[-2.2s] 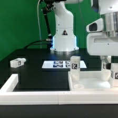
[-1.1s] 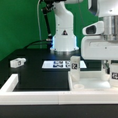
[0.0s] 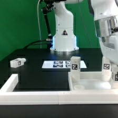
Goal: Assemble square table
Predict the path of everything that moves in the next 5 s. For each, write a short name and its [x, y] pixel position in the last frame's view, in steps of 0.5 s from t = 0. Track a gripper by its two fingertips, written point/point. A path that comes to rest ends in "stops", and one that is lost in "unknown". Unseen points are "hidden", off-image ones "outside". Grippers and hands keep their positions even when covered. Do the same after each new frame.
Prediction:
gripper: [116, 73]/outside [110, 73]/outside [108, 74]/outside [112, 73]/outside [111, 73]/[116, 75] [110, 71]/outside [110, 71]/outside [108, 73]/outside [113, 72]/outside [112, 72]/outside [113, 71]/outside

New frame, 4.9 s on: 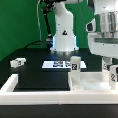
gripper: [113, 71]/outside [116, 71]/[117, 74] [117, 70]/[117, 74] [106, 59]/[108, 63] [102, 56]/[103, 59] [88, 49]/[91, 50] [79, 47]/[89, 45] [59, 48]/[74, 45] [41, 50]/[58, 47] [20, 53]/[35, 50] [15, 52]/[29, 49]

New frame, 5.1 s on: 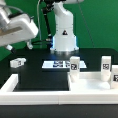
white table leg: [18, 63] [18, 63] [18, 63] [18, 63] [18, 63] [18, 63] [20, 63] [21, 54] [21, 52] [22, 53] [28, 51]
gripper: [13, 53]/[26, 50] [10, 54]/[22, 52] [9, 56]/[19, 55] [8, 57]/[19, 56] [10, 62]/[20, 63] [14, 63]/[22, 63] [15, 63]/[20, 63] [16, 58]/[21, 58] [16, 53]/[21, 53] [18, 52]/[24, 52] [30, 46]/[37, 47]

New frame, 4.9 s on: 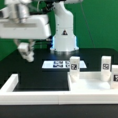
white table leg: [26, 52] [38, 50] [50, 48] [56, 46] [63, 47] [64, 47] [60, 50] [72, 57] [79, 63] [79, 68] [78, 73]
gripper: [23, 50]/[29, 50] [29, 42]/[37, 43] [45, 46]/[53, 46] [51, 42]/[60, 43] [61, 42]/[71, 42] [62, 42]/[72, 42] [56, 47]/[66, 47] [77, 57]/[87, 56] [76, 60]/[86, 59] [75, 64]/[85, 64] [75, 68]/[85, 68]

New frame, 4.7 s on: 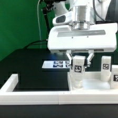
white table leg: [79, 70] [78, 74] [78, 75] [79, 75] [79, 75] [79, 75] [79, 75] [76, 75] [77, 75] stops
gripper: [75, 66]/[85, 66] [74, 70]/[84, 70] [73, 71]/[84, 71] [68, 70]/[90, 71] [68, 71]/[90, 72] [71, 66]/[93, 65] [66, 72]/[87, 73] [72, 72]/[81, 73] [75, 72]/[81, 74] [82, 72]/[82, 75] [81, 71]/[84, 75]

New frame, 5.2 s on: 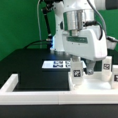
white table leg: [77, 75] [77, 75] [77, 75] [78, 75] [80, 75] [80, 75] [80, 75] [81, 76] [80, 76] stops
gripper: [78, 69]/[89, 74] [73, 70]/[91, 73] [76, 71]/[86, 72] [79, 71]/[84, 73] [86, 72]/[87, 74] [82, 70]/[91, 74] [75, 70]/[95, 73] [79, 72]/[93, 74] [81, 73]/[88, 75] [84, 73]/[87, 76] [77, 71]/[93, 74]

